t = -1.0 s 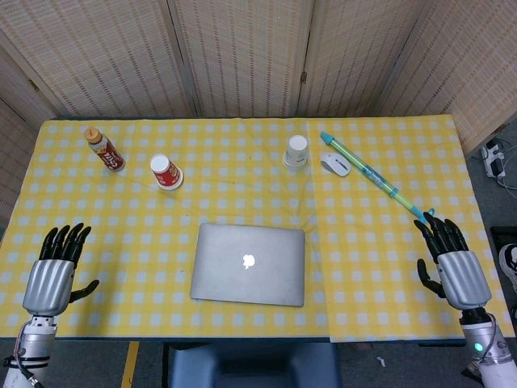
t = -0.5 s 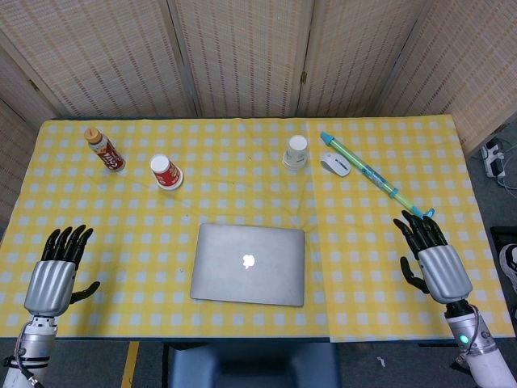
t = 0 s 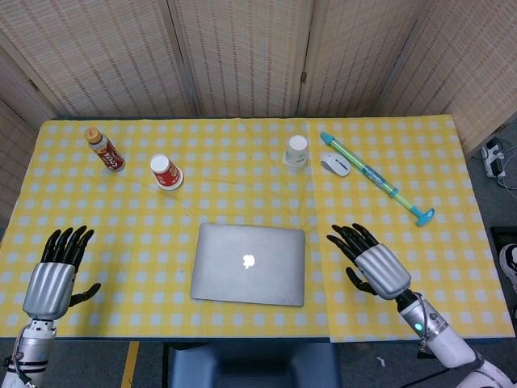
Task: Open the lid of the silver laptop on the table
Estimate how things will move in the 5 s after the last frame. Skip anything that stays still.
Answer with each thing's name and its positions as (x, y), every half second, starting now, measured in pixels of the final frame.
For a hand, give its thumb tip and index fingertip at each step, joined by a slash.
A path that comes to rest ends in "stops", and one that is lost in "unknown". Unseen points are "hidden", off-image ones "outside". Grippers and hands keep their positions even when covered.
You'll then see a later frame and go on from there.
silver laptop: (248, 264) (248, 264) (248, 264) (248, 264) (248, 264) (249, 260) (249, 255) (249, 249) (250, 243) (251, 239) (251, 237)
left robot hand: (99, 285)/(93, 230) (100, 289)/(94, 235) (102, 289)/(97, 235) (102, 289)/(97, 235) (101, 289)/(95, 235) (100, 289)/(93, 235) (99, 288)/(92, 235) (110, 289)/(110, 238) (140, 304)/(153, 254) (177, 308)/(193, 266) (197, 287)/(219, 267)
right robot hand: (348, 268)/(327, 236) (284, 299)/(259, 263) (256, 305)/(229, 273) (243, 306)/(215, 276) (241, 303)/(214, 274) (240, 299)/(213, 271) (238, 293)/(213, 268) (238, 283)/(213, 260) (238, 274)/(212, 250) (238, 268)/(213, 245) (238, 265)/(213, 242)

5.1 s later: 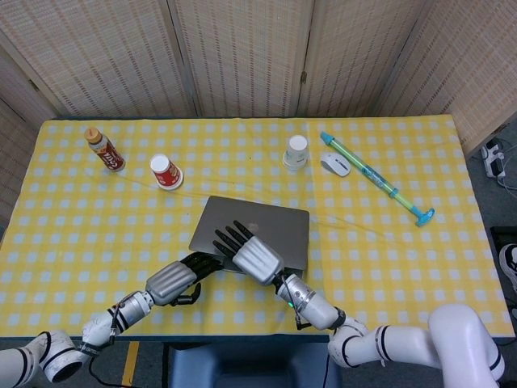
silver laptop: (251, 237) (251, 236) (252, 235) (255, 233) (258, 233) (260, 231) (261, 223) (262, 213) (262, 208) stops
left robot hand: (200, 284)/(223, 267) (202, 280)/(223, 264) (202, 278)/(222, 264) (201, 279)/(222, 265) (203, 279)/(224, 265) (204, 279)/(225, 264) (204, 279)/(225, 264) (204, 279)/(225, 264) (204, 278)/(225, 264) (200, 274)/(221, 258) (180, 260)/(198, 238)
right robot hand: (238, 265)/(213, 242) (237, 264)/(212, 240) (239, 255)/(216, 231) (244, 238)/(226, 213) (251, 225)/(236, 196) (259, 209)/(246, 177) (270, 190)/(259, 157) (281, 175)/(271, 140) (291, 163)/(283, 127) (295, 161)/(286, 125) (320, 174)/(308, 137)

